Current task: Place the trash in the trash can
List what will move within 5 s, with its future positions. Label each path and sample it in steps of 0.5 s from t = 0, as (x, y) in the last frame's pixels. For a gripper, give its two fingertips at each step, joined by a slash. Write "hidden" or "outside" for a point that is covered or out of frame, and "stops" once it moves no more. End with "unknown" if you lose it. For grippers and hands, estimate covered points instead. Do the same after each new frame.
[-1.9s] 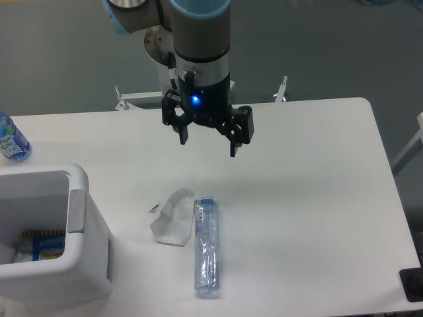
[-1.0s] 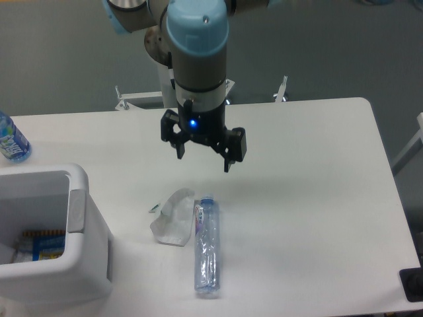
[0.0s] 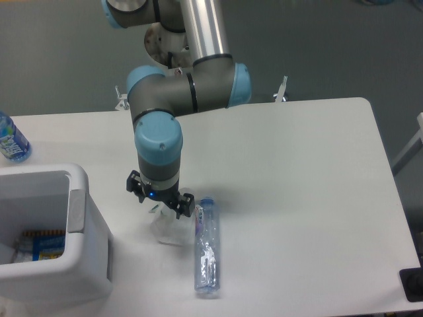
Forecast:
white plastic wrapper: (173, 217) (173, 217) (178, 217) (177, 215) (173, 216) (169, 213) (150, 208) (80, 206) (32, 220) (35, 236) (51, 246)
gripper: (178, 214)/(145, 200) (181, 225)/(147, 211) (167, 220)/(163, 218) (162, 216)/(162, 216) (152, 205)/(152, 205) (178, 195)/(178, 195) (147, 183)/(147, 183) (68, 180)/(68, 180) outside (20, 216)/outside (113, 226)/(54, 213)

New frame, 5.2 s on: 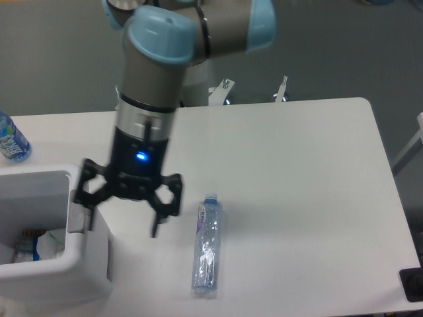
clear plastic bottle: (207, 246) (207, 246) (207, 246) (207, 246) (207, 246) (207, 246) (209, 246) (209, 246) (209, 246) (210, 248) (213, 260)
gripper: (159, 230)/(102, 225) (213, 259)/(165, 256) (241, 275)/(198, 270) (226, 280)/(187, 275) (223, 281)/(185, 275) (223, 283)/(186, 277) (225, 283)/(189, 278) (220, 283)/(192, 279) (218, 283)/(195, 279) (217, 283)/(195, 280) (222, 296)/(199, 293)

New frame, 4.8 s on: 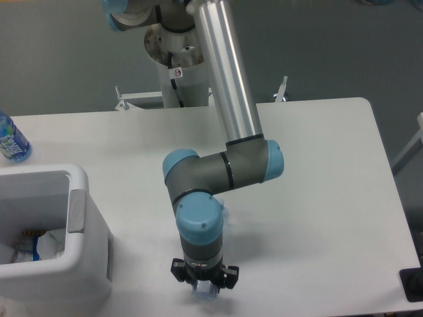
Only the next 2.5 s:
clear plastic bottle: (210, 250) (219, 281) (182, 255) (96, 239) (29, 227) (16, 230)
gripper: (218, 286)/(196, 282) (234, 315)/(203, 315) (225, 298)/(185, 301) (117, 270)/(71, 269) (5, 273)/outside (6, 272)/outside

